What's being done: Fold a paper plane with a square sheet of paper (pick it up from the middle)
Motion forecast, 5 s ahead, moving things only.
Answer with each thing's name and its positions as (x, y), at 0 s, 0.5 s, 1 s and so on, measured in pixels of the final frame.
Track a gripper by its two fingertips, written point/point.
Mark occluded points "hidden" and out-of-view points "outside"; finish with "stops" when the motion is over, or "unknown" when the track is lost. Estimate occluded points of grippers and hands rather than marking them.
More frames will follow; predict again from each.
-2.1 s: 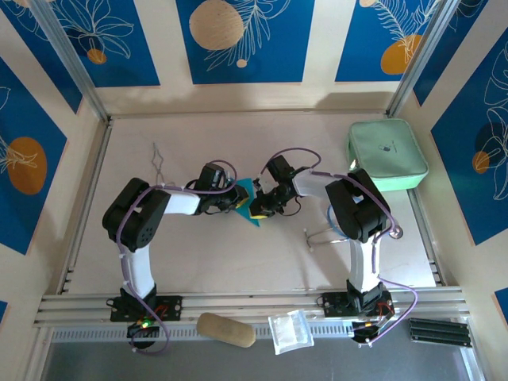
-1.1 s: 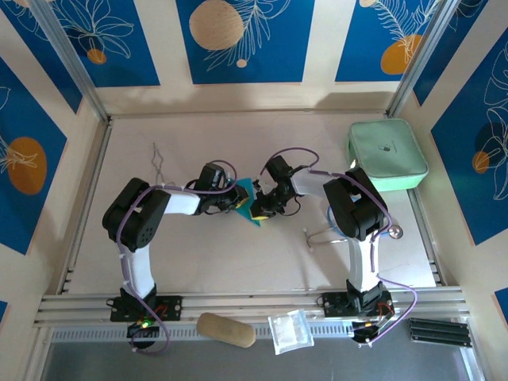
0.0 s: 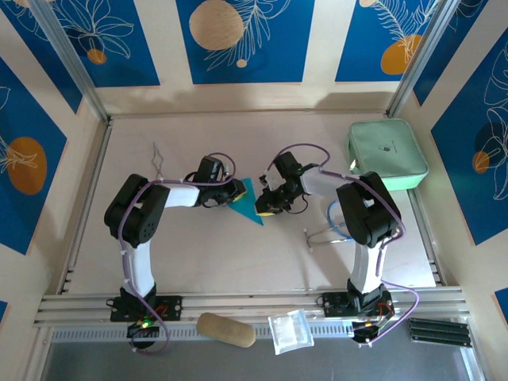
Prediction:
robot's right gripper: (257, 213)/(260, 214) (261, 217)/(265, 217) (261, 220)/(262, 220) (260, 223)/(261, 223) (259, 212)/(263, 212) (254, 216)/(256, 216) (255, 221)/(257, 221) (255, 220)/(257, 221) (255, 222)/(257, 222) (254, 227)/(257, 228) (256, 225)/(259, 224)

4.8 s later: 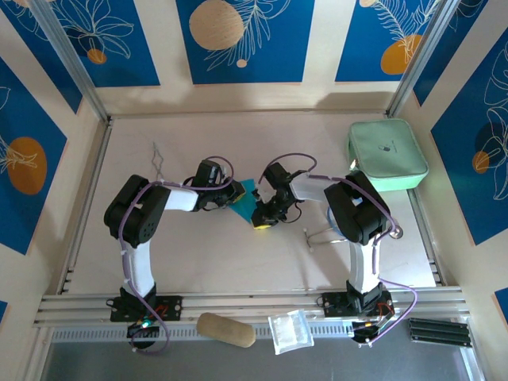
robot's left gripper: (242, 194)/(244, 192) (242, 194)/(243, 192) (242, 194)/(243, 192) (242, 194)/(244, 191) (249, 200)/(250, 199) (245, 201)/(247, 200) (231, 187)/(232, 186) (229, 172)/(231, 171) (243, 193)/(244, 193) stops
robot's right gripper: (256, 227)/(258, 227) (252, 212)/(256, 212) (253, 217)/(256, 217) (256, 218)/(258, 218) (257, 218)/(259, 218) (257, 219)/(259, 219) (258, 216)/(260, 216) (258, 216)/(259, 216) (257, 216)/(259, 216) (250, 204)/(251, 204) (249, 207)/(249, 207)

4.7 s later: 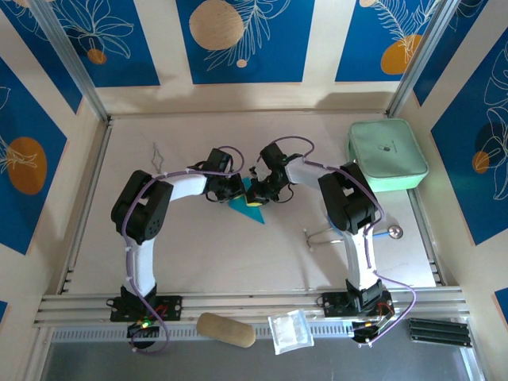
robot's left gripper: (243, 194)/(243, 193) (243, 193)/(244, 193) (244, 193)/(244, 193) (244, 193)/(244, 192) (245, 193)/(246, 193) (253, 199)/(254, 198) (242, 195)/(244, 195) (215, 175)/(218, 174) (208, 177)/(218, 169) (223, 196)/(232, 185) (232, 203)/(240, 193)
robot's right gripper: (248, 204)/(249, 204) (251, 210)/(252, 210) (264, 224)/(264, 224) (256, 205)/(256, 205) (258, 213)/(259, 213) (258, 213)/(259, 214) (258, 213)/(258, 213) (256, 213)/(256, 213) (251, 190)/(257, 191) (248, 191)/(255, 192) (246, 194)/(248, 195)

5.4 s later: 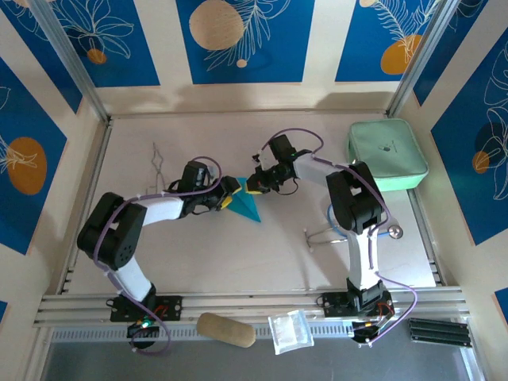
folded blue paper: (241, 197) (244, 175) (241, 174) (239, 173) (228, 173) (210, 178) (210, 186) (223, 193) (229, 194) (229, 194) (234, 196)
robot's left gripper: (231, 198)/(240, 188) (237, 184)/(244, 175) (242, 169)/(245, 165) (244, 166)/(244, 166) (230, 164)/(230, 164) (209, 178)/(209, 178) (209, 182)/(213, 184) (236, 193)/(246, 194) (257, 205)/(267, 204) (219, 198)/(223, 197) (221, 203)/(222, 203)
robot's right gripper: (247, 191)/(247, 191) (250, 171)/(250, 171) (250, 169)/(250, 170) (251, 168)/(253, 172) (272, 159)/(281, 162) (286, 165)/(296, 169) (288, 167)/(299, 171) (288, 168)/(299, 173) (293, 171)/(303, 177) stops

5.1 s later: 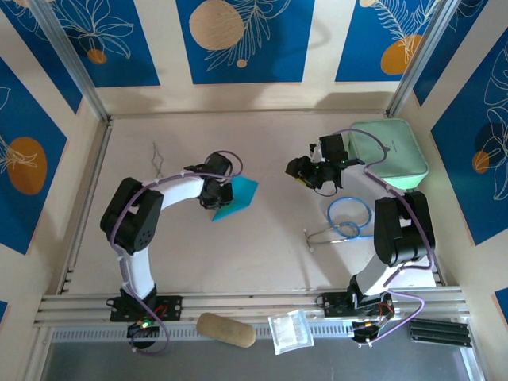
folded blue paper: (236, 197) (249, 198) (257, 199) (256, 197) (257, 195) (257, 195) (256, 195) (256, 194) (260, 192) (263, 193) (264, 195)
robot's left gripper: (226, 203)/(226, 203) (247, 205)/(249, 205) (245, 207)/(246, 206) (244, 210)/(245, 209) (245, 209)/(245, 209) (246, 209)/(246, 208) (246, 209)/(246, 208) (246, 209)/(247, 208) (236, 204)/(248, 199) (241, 196)/(263, 205) (253, 203)/(265, 216)
robot's right gripper: (287, 172)/(297, 178) (264, 197)/(267, 199) (260, 201)/(263, 202) (264, 196)/(270, 199) (268, 198)/(275, 204) (264, 199)/(271, 204) (261, 197)/(266, 200) (264, 197)/(265, 199) (268, 193)/(268, 194) (273, 195)/(273, 195) (274, 194)/(274, 195)

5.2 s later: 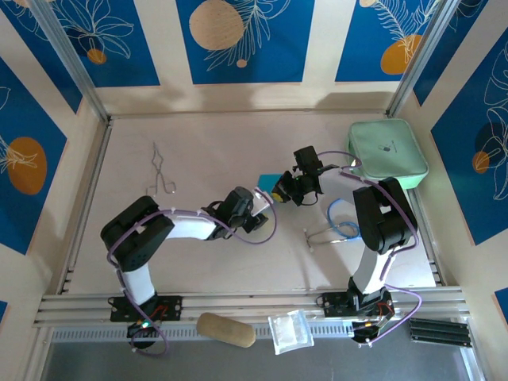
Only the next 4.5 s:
robot's right gripper: (274, 195)/(275, 195) (274, 195)/(274, 195) (272, 195)/(279, 202) (273, 199)/(278, 203) (274, 193)/(284, 202) (274, 192)/(285, 201) (271, 201)/(276, 205) (272, 201)/(273, 202) stops

